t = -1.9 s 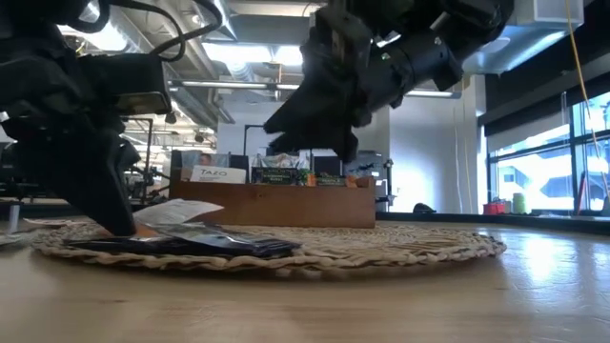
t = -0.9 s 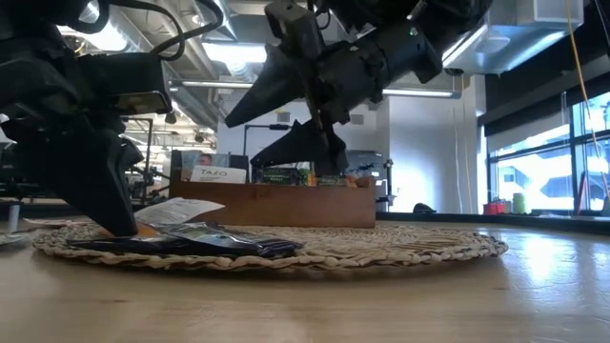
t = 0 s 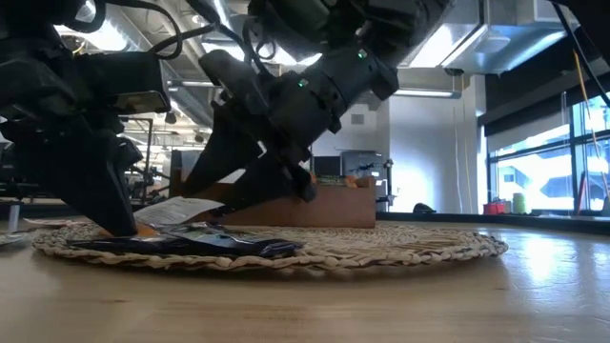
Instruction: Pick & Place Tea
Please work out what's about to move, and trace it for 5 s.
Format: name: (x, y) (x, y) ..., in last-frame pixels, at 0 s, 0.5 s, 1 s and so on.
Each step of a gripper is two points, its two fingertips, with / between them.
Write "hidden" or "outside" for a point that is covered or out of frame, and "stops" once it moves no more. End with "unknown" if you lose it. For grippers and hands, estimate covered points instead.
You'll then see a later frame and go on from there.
white and orange Tazo tea packet: (169, 217) (167, 214) (166, 212) (197, 167) (225, 133) (226, 142) (219, 161) (221, 175) (221, 188) (221, 192) (222, 194)
robot's left gripper: (123, 245)/(123, 245) (123, 245)/(123, 245) (124, 245)/(124, 245) (130, 163)/(130, 163) (146, 51)/(146, 51) (138, 63)/(138, 63) (137, 69)/(137, 69) (138, 76)/(138, 76) (139, 77)/(139, 77) (213, 110)/(213, 110) (227, 161)/(227, 161)
robot's right gripper: (189, 194)/(215, 213) (195, 198)/(206, 207) (199, 202)/(201, 204) (224, 154)/(225, 154) (251, 112)/(251, 112) (250, 123)/(250, 123) (245, 149)/(245, 149) (239, 155)/(239, 156) (223, 136)/(223, 139) (293, 115)/(288, 125) (345, 83)/(341, 92)

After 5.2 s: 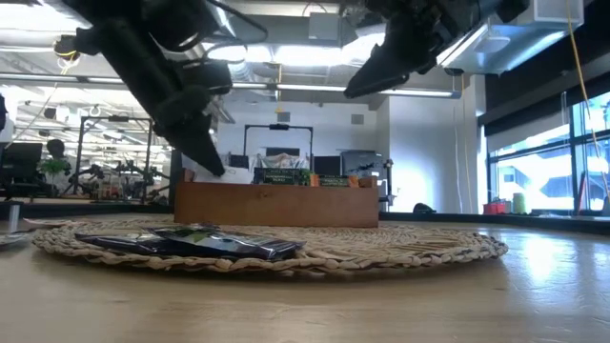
dark purple foil tea packet: (224, 242) (230, 242) (230, 242) (230, 242) (230, 242) (221, 244) (221, 244) (221, 244) (221, 244) (213, 237) (214, 232)
robot's left gripper: (223, 173)/(223, 173) (213, 179)/(213, 179) (226, 124)/(226, 124) (206, 188)/(206, 188) (210, 198)/(210, 198) (242, 172)/(242, 172) (223, 191)/(233, 162) (180, 215)/(209, 172) (163, 236)/(192, 201) (171, 235)/(200, 201) (178, 233)/(208, 201)
robot's right gripper: (350, 87)/(346, 95) (350, 88)/(346, 96) (348, 93)/(343, 102) (340, 124)/(323, 139) (295, 197)/(277, 201) (271, 249)/(255, 244) (276, 255)/(260, 250) (278, 258)/(262, 252) (274, 257)/(260, 251) (248, 233)/(244, 228) (235, 212)/(233, 210)

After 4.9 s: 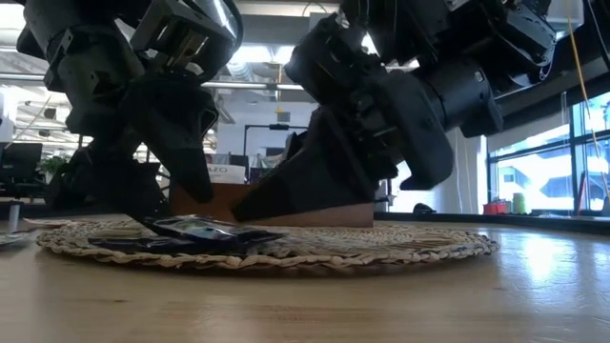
dark purple foil tea packet: (213, 232) (214, 232) (222, 231) (230, 230) (255, 150) (264, 138) (269, 149) (273, 160) (274, 173) (274, 184) (274, 195)
robot's left gripper: (178, 233)/(208, 201) (178, 233)/(207, 201) (177, 228)/(197, 206) (190, 215)/(195, 209) (236, 123)/(236, 123) (271, 71)/(271, 71) (263, 96)/(263, 96) (267, 138)/(267, 138) (268, 148)/(268, 148) (268, 158)/(268, 158) (264, 153)/(265, 152)
robot's right gripper: (237, 216)/(235, 213) (232, 206)/(232, 204) (305, 206)/(293, 204) (284, 216)/(276, 210) (323, 168)/(312, 166) (413, 154)/(404, 156) (404, 152)/(399, 153) (402, 157)/(397, 157) stops

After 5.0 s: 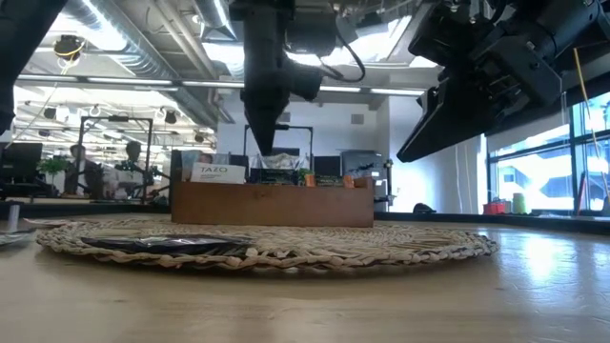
white and orange Tazo tea packet: (217, 192) (217, 192) (217, 192) (217, 192) (217, 192) (216, 192) (216, 192) (215, 192) (216, 192) (211, 192) (202, 191)
dark purple foil tea packet: (274, 195) (274, 195) (274, 195) (274, 195) (274, 195) (274, 195) (274, 195) (274, 195) hidden hidden (260, 195)
dark purple foil tea packet: (167, 245) (167, 245) (167, 245) (167, 245) (169, 243) (171, 242) (172, 241) (172, 241) (172, 239) (174, 237) (211, 192)
wooden tea box: (272, 202) (272, 202) (272, 202) (272, 202) (272, 202) (272, 202) (272, 202) (272, 202) (272, 202) (266, 202) (258, 201)
robot's left gripper: (264, 153)/(265, 152) (262, 87)/(261, 78) (184, 92)/(169, 66) (117, 216)/(99, 212) (123, 251)/(107, 252) (127, 252)/(110, 254) (129, 253)/(113, 255) (132, 252)/(115, 255) (132, 252)/(116, 255) (133, 248)/(116, 250) (133, 159)/(112, 143)
robot's right gripper: (404, 159)/(399, 159) (401, 163)/(397, 165) (394, 116)/(384, 126) (345, 14)/(336, 69) (264, 131)/(281, 172) (250, 185)/(277, 233) (236, 189)/(271, 242) (219, 186)/(252, 240) (231, 206)/(243, 225) (242, 222)/(244, 226) (246, 154)/(246, 155)

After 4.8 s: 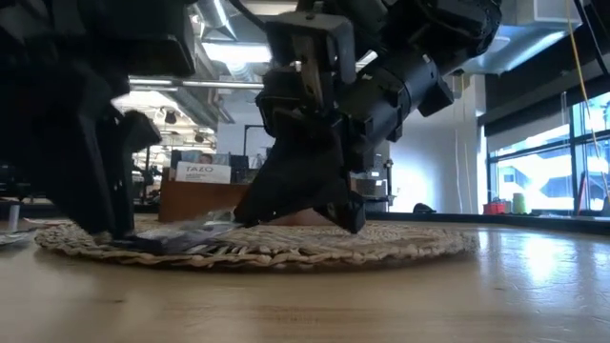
white and orange Tazo tea packet: (202, 191) (202, 191) (202, 191) (207, 191) (218, 192) (223, 192) (223, 192) (223, 192) (223, 192) (219, 193) (215, 193)
dark purple foil tea packet: (175, 234) (264, 129) (271, 142) (279, 161) (285, 169) (284, 171) (281, 177) (280, 187) (279, 195) stops
wooden tea box: (258, 201) (258, 201) (258, 201) (263, 201) (275, 202) (282, 202) (281, 202) (281, 202) (280, 202) (274, 202) (270, 203)
robot's left gripper: (128, 230)/(110, 228) (170, 49)/(151, 22) (184, 25)/outside (181, 44)/(165, 23) (186, 46)/(172, 26) (189, 78)/(180, 62) (203, 136)/(197, 127) (210, 195)/(210, 193) (198, 206)/(202, 210) (201, 203)/(206, 208) (165, 141)/(169, 139)
robot's right gripper: (241, 218)/(242, 219) (295, 114)/(295, 114) (292, 132)/(292, 132) (293, 149)/(293, 149) (309, 162)/(309, 162) (305, 162)/(305, 162) (299, 157)/(298, 156) (324, 173)/(325, 168) (334, 182)/(333, 179) (334, 180)/(331, 179) (332, 124)/(332, 127)

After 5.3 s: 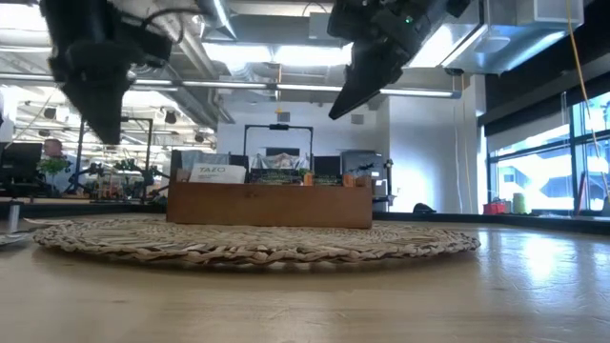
orange tea packet: (55, 223) (55, 223) (51, 225) (28, 226) (12, 233) (2, 239) (1, 240) (2, 241) (2, 243) (3, 248) (2, 249)
robot's left gripper: (109, 145)/(114, 147) (59, 215)/(65, 219) (38, 227)/(38, 231) outside outside outside outside outside outside outside outside
robot's right gripper: (334, 113)/(332, 118) (333, 111)/(330, 116) (328, 107)/(327, 112) (325, 105)/(324, 110) (325, 104)/(324, 110) (287, 125)/(285, 134) (173, 172)/(168, 154) (73, 190)/(73, 162) (48, 239)/(48, 200) (40, 245)/(39, 204) (61, 307)/(50, 257)

